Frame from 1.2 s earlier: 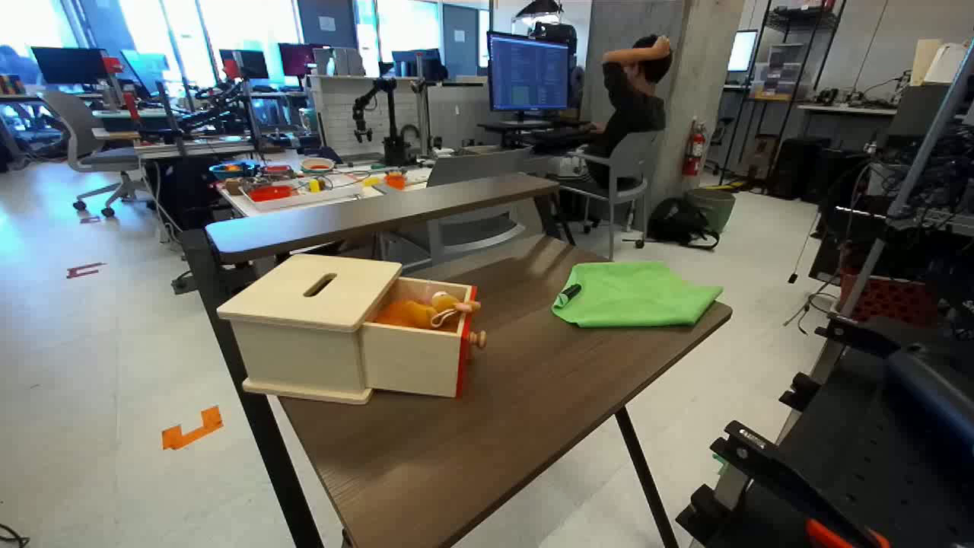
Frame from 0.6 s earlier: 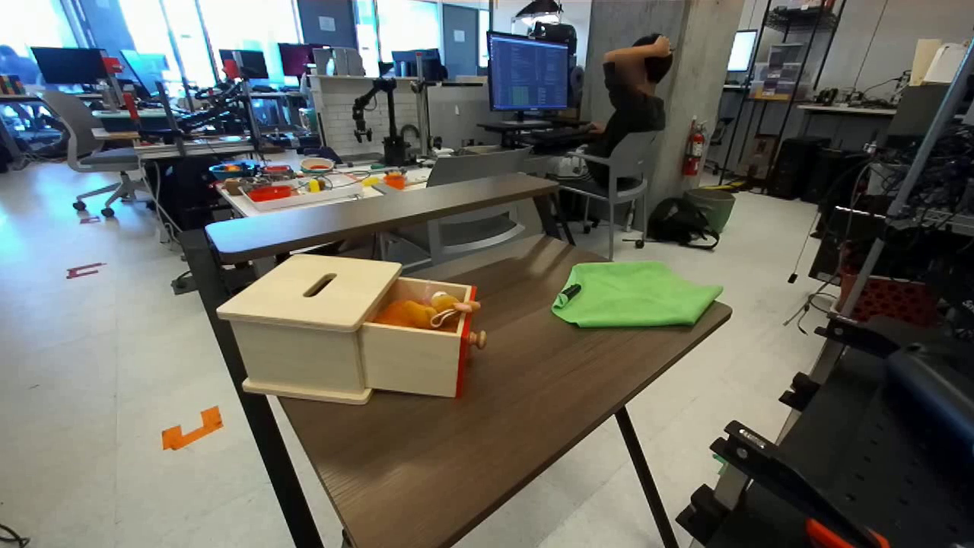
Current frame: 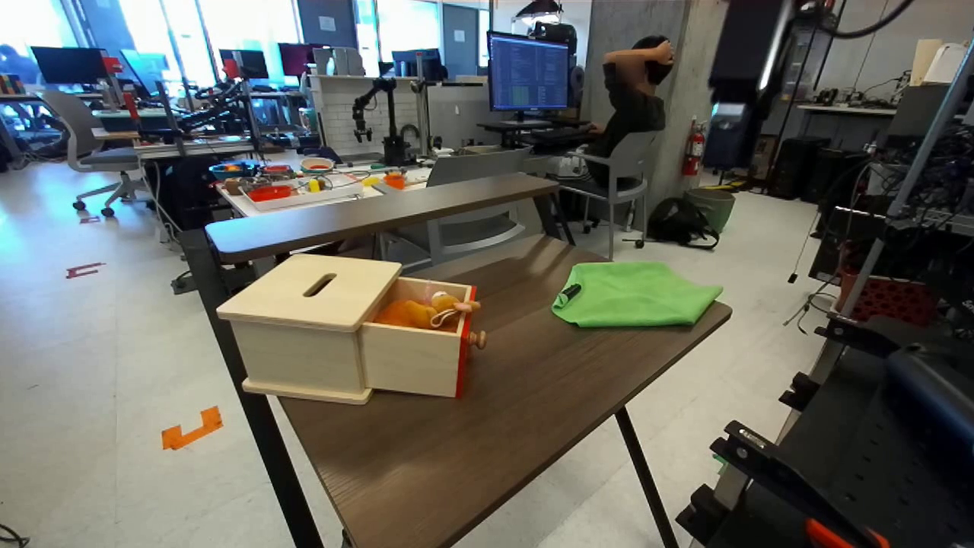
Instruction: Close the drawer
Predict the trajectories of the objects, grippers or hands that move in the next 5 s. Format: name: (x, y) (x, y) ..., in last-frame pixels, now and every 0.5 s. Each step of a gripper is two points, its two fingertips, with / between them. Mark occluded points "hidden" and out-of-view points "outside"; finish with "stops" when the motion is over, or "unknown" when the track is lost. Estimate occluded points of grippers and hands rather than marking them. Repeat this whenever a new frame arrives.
wooden drawer with red front: (417, 336) (417, 336) (417, 336) (417, 336) (414, 336) (407, 336) (394, 335) (377, 333) (370, 331) (362, 329) (361, 330)
orange plush toy: (422, 312) (422, 312) (422, 312) (422, 312) (419, 312) (412, 312) (399, 311) (383, 309) (375, 307) (368, 305) (367, 305)
gripper: (733, 168)/(717, 170) (615, 248)/(610, 272) (611, 252)/(605, 277) (553, 281)/(539, 312) (499, 317)/(485, 352) (479, 316)/(469, 353) (462, 315)/(455, 352) (439, 311)/(429, 348) (435, 332)/(425, 369) (425, 330)/(413, 366) (424, 333)/(411, 369)

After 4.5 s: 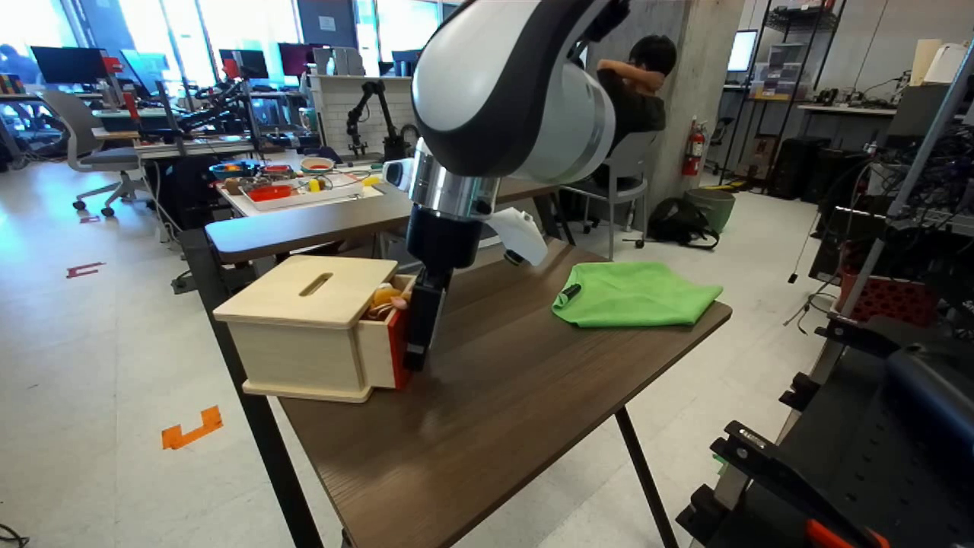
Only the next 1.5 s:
gripper: (426, 330)/(414, 367) (424, 333)/(411, 369) (424, 332)/(410, 368) (452, 306)/(434, 337)

